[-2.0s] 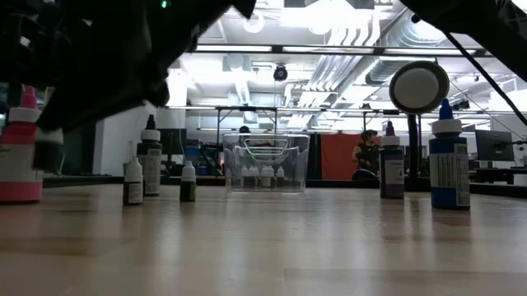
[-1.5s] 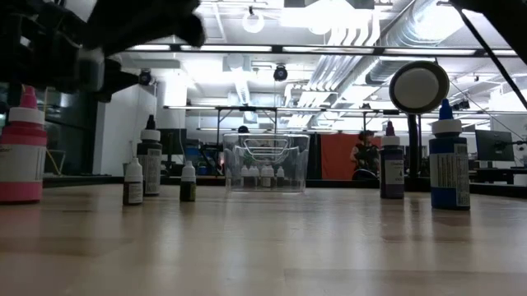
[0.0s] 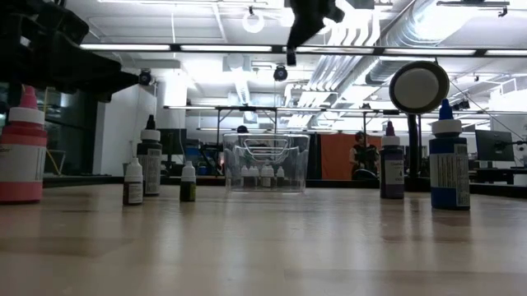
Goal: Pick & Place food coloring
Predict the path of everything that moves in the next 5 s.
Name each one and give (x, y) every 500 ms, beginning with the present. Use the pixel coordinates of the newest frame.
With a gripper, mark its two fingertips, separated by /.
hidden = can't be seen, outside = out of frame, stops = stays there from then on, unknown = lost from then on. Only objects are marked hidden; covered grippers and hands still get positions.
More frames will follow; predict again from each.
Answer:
small dark food coloring bottle: (291, 53) (289, 99) (287, 138) (288, 153) (287, 164) (285, 162) (277, 168) (276, 172) stops
robot's right gripper: (289, 47)/(291, 47) (286, 106)/(289, 106) (284, 137)/(287, 137) (285, 150)/(288, 151) (284, 154)/(287, 154) (283, 148)/(286, 149) (274, 159)/(277, 159) (276, 161)/(279, 161) (276, 166)/(279, 167) stops

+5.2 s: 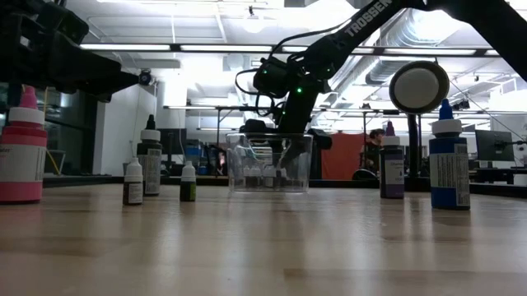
robot's right gripper: (275, 166)/(280, 167) (272, 166)/(283, 167) (268, 161)/(280, 163) (262, 140)/(273, 140) (243, 99)/(253, 100) (207, 59)/(213, 64) (191, 15)/(194, 26) outside outside/(150, 4) (140, 116)/(144, 121) (141, 158)/(147, 159)

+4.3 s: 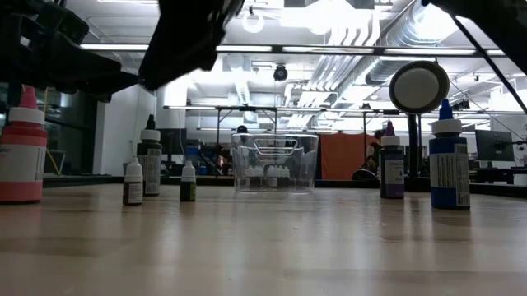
small bottle with white label: (133, 183) (133, 183) (133, 183) (133, 183) (133, 183) (130, 179) (126, 174) (131, 112) (163, 25) (206, 0) (244, 13)
robot's right gripper: (145, 71)/(149, 82) (139, 146)/(144, 147) (137, 158)/(144, 160) (128, 164)/(136, 166) (128, 167)/(136, 168) (130, 175)/(136, 175) (127, 172)/(130, 173) (124, 110)/(126, 113) outside/(161, 5) outside outside

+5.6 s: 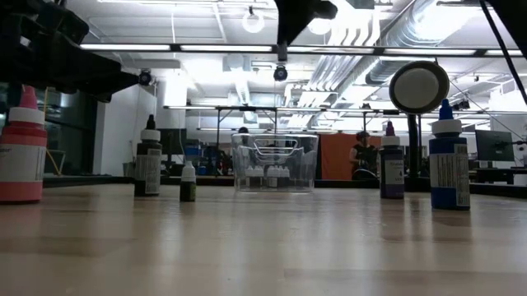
small bottle with white label: (282, 49) (287, 76) (287, 104) (276, 119) (262, 143) (261, 162) (263, 171) (264, 175) stops
robot's right gripper: (281, 43)/(284, 44) (286, 74)/(289, 75) (286, 100)/(289, 100) (277, 114)/(280, 114) (257, 140)/(260, 140) (251, 161)/(255, 161) (258, 165)/(261, 165) (263, 166)/(266, 166) (262, 166)/(266, 166) (260, 167)/(267, 167) (252, 159)/(264, 160)

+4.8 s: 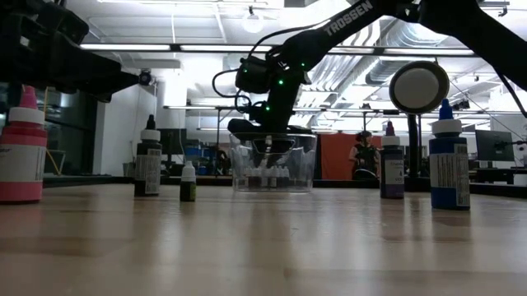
robot's right gripper: (257, 167)/(267, 167) (252, 144)/(264, 145) (248, 92)/(258, 96) (238, 35)/(244, 46) outside/(229, 9) (182, 5)/(187, 22) (180, 81)/(187, 91) (196, 134)/(203, 139) (185, 174)/(194, 178) (175, 174)/(185, 178) (173, 170)/(182, 174)

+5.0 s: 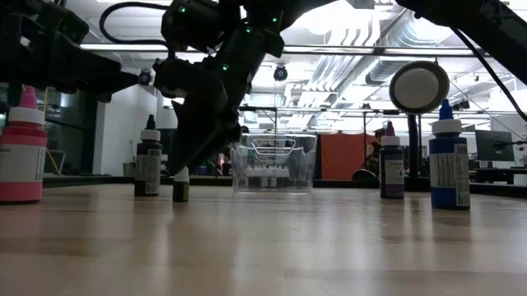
small bottle with green label: (181, 183) (181, 183) (181, 183) (182, 173) (186, 124) (190, 76) (207, 15) (250, 47) (283, 114) (290, 155) (290, 164)
robot's right gripper: (173, 170)/(182, 174) (176, 172)/(182, 174) (176, 172)/(183, 175) (177, 173)/(182, 174) (179, 172)/(181, 173) (187, 82)/(189, 85) outside (244, 33)/(246, 35) (282, 108)/(284, 109) (286, 144)/(289, 145) (288, 161)/(291, 162)

